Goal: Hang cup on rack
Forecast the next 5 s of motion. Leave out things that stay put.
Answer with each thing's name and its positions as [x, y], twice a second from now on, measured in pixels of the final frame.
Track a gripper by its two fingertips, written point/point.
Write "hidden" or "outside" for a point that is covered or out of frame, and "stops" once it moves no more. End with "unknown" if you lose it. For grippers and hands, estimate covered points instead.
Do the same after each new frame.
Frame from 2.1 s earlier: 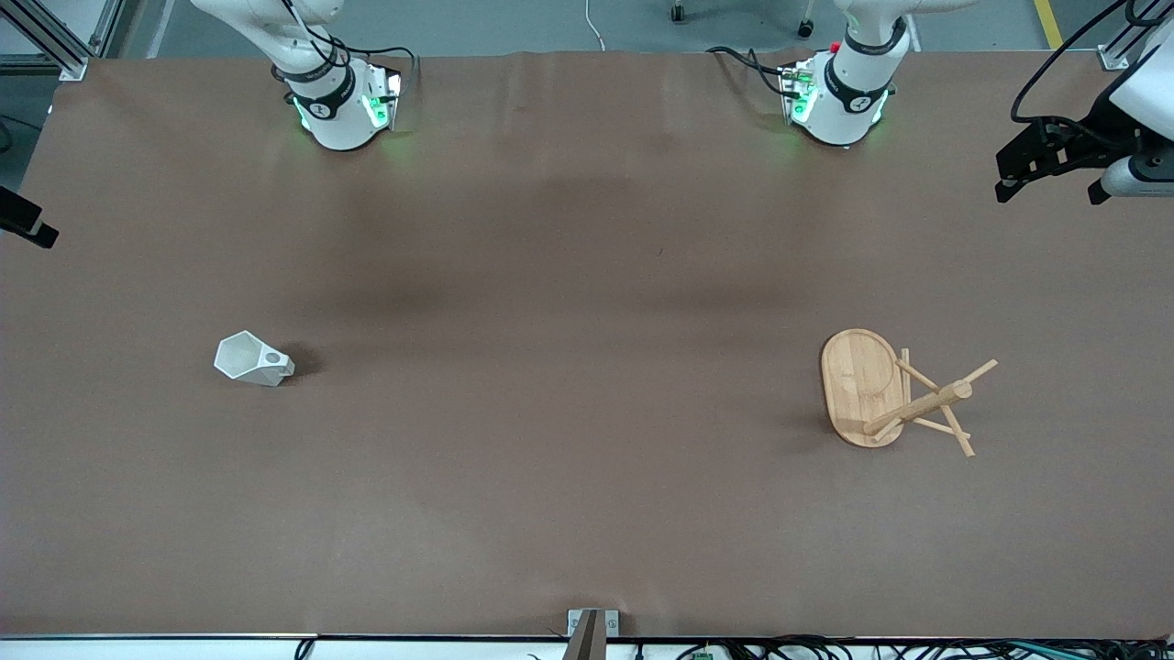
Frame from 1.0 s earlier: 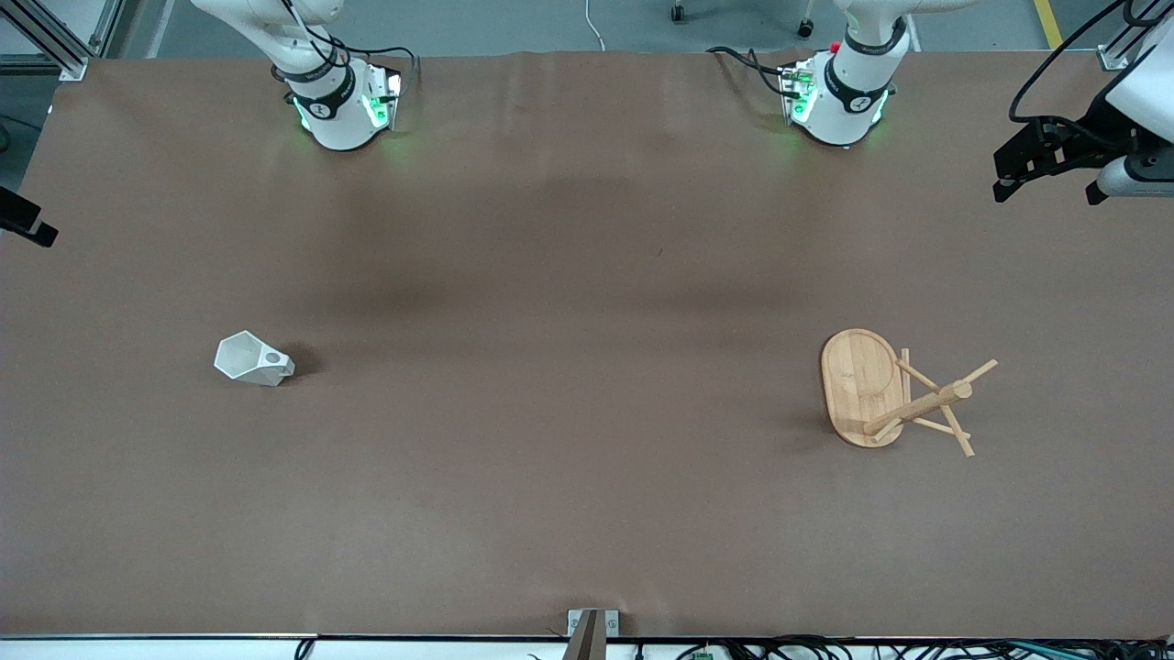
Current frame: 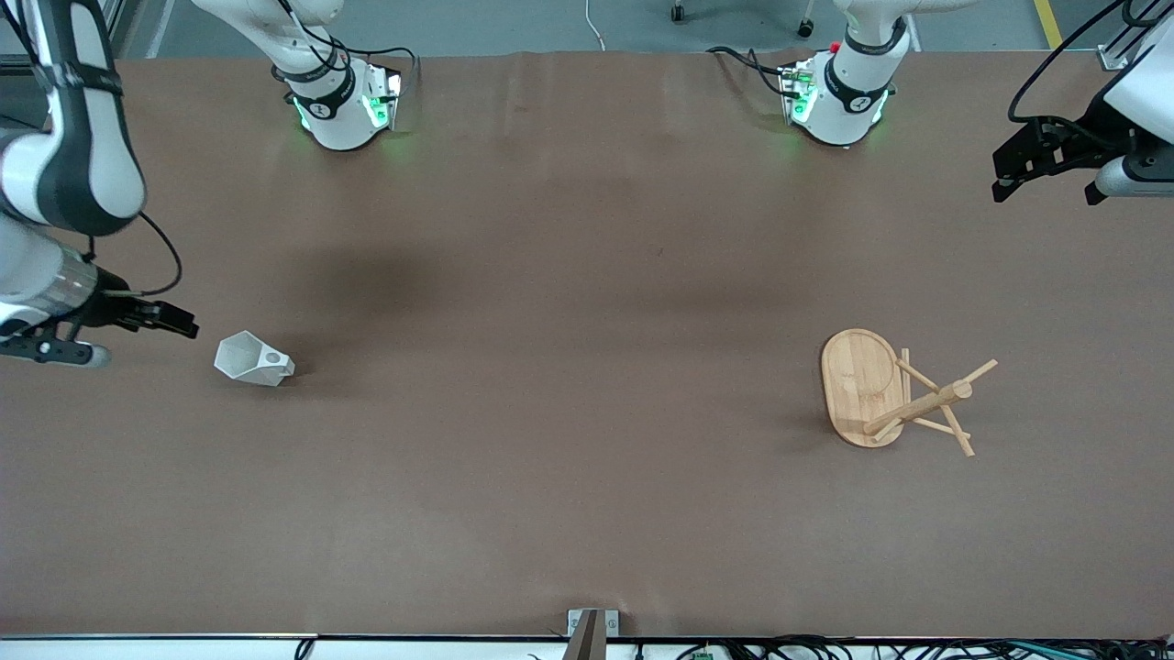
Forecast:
white faceted cup: [251, 359] [251, 359] [251, 359] [251, 361] [251, 363] [283, 357] [395, 328] [482, 294] [536, 253] [570, 226] [574, 220]
robot's left gripper: [999, 196]/[1085, 197] [999, 196]/[1085, 197] [999, 195]/[1085, 197] [998, 194]/[1084, 196] [997, 194]/[1083, 196] [996, 194]/[1081, 196] [949, 188]/[1028, 200] [804, 160]/[874, 191] [668, 118]/[722, 169] [610, 104]/[645, 169] [591, 132]/[615, 197]
robot's right gripper: [139, 325]/[192, 332] [188, 353]/[235, 357] [208, 356]/[250, 360] [230, 359]/[238, 360] [230, 355]/[232, 355] [261, 361]/[263, 361] [399, 334]/[401, 334] [490, 289]/[491, 288] [551, 245]/[551, 244] [568, 229]/[568, 228] [570, 228]/[570, 228]

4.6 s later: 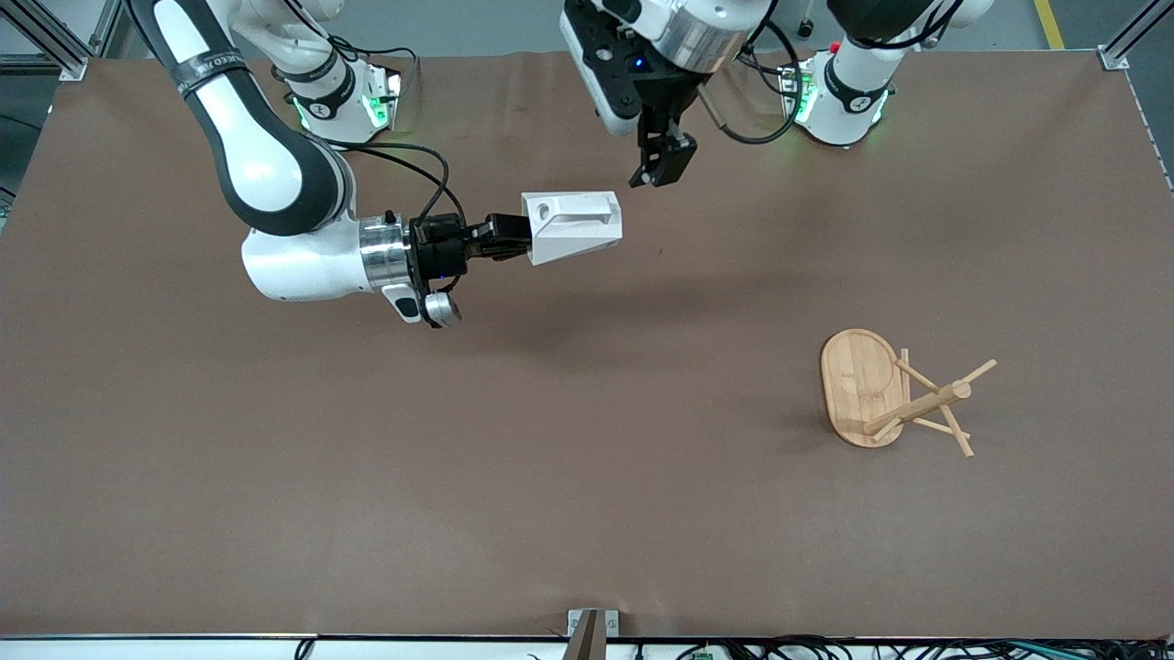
white faceted cup: [570, 226] [574, 219] [575, 215] [578, 215] [580, 217] [582, 221] [583, 224] [585, 229] [587, 235] [603, 254] [630, 281]
robot's left gripper: [604, 115]/[636, 180] [594, 134]/[616, 200] [601, 154]/[621, 218] [595, 174]/[614, 238] [590, 187]/[608, 250] [589, 193]/[604, 243] [590, 194]/[605, 244] [597, 204]/[613, 254] [599, 207]/[616, 257] [616, 223]/[637, 272] [635, 244]/[674, 284]
robot's right gripper: [569, 229]/[569, 228] [570, 228]/[570, 227] [574, 219]/[574, 218] [576, 218]/[576, 217] [579, 219]/[579, 218] [579, 223]/[579, 222] [579, 222]/[580, 220] [568, 225]/[573, 210] [431, 290]/[437, 283] [255, 315]/[291, 323] [82, 302]/[141, 313]

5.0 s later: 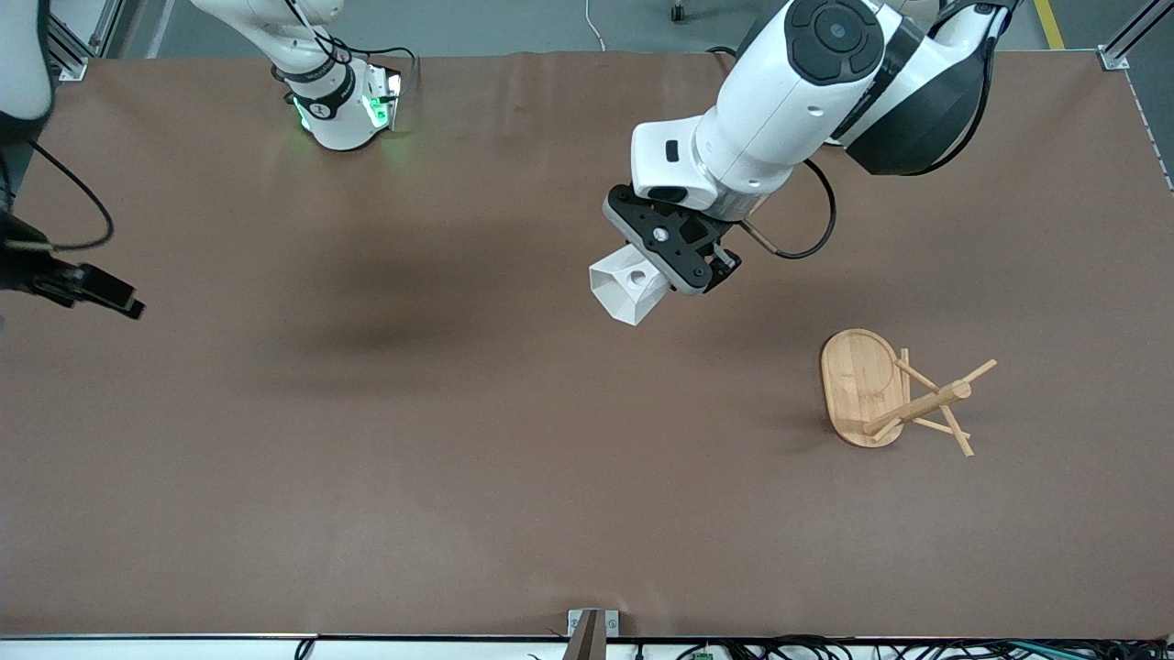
white faceted cup: [631, 282] [673, 313] [722, 346] [757, 359] [784, 357] [811, 355] [831, 358] [849, 366] [862, 371] [873, 372] [880, 374]
robot's left gripper: [634, 244]/[674, 284] [677, 277]/[722, 311] [712, 309]/[762, 335] [751, 318]/[800, 334] [792, 300]/[839, 310] [810, 312]/[856, 323] [810, 325]/[856, 338] [834, 335]/[881, 349] [848, 338]/[895, 353] [857, 340]/[904, 354] [863, 343]/[908, 357]
robot's right gripper: [74, 299]/[135, 310] outside/[41, 227] outside/[38, 231] outside/[38, 229] outside/[46, 229] outside/[48, 228] outside/[56, 228] stops

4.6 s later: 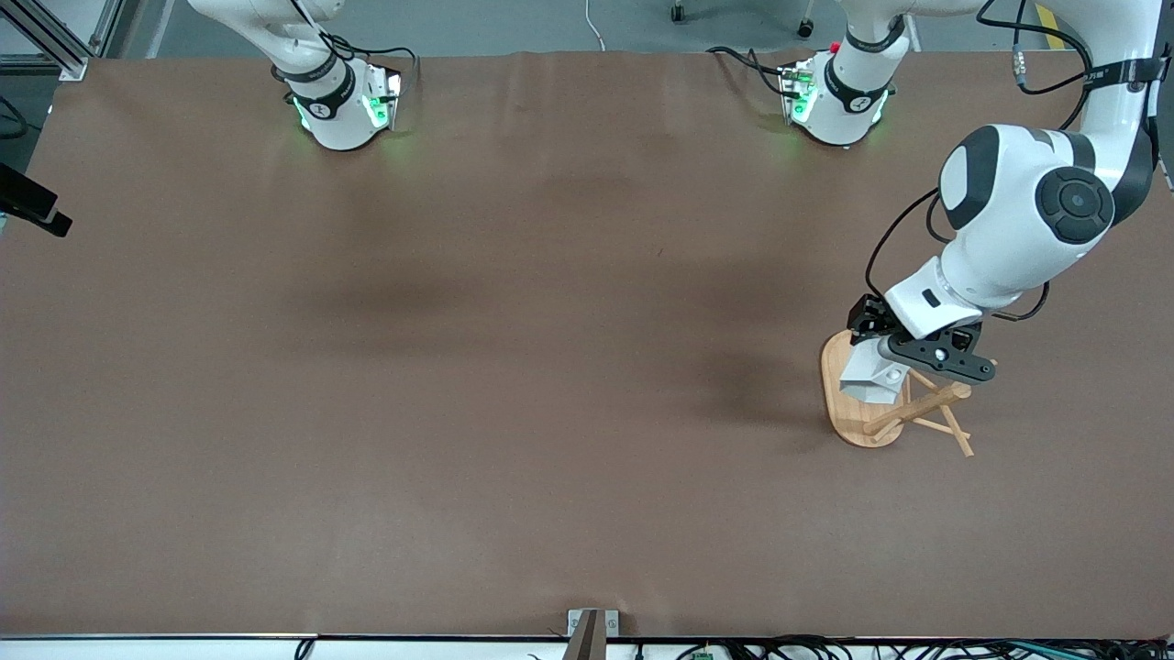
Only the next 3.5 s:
white faceted cup: [875, 372] [881, 374] [888, 376] [894, 379] [898, 391] stops
robot's left gripper: [858, 341]/[904, 355] [863, 343]/[909, 357] [867, 344]/[913, 357] [879, 346]/[925, 360] [882, 350]/[942, 368] [904, 316]/[970, 326] [980, 254]/[1057, 266] [1001, 210]/[1084, 216]

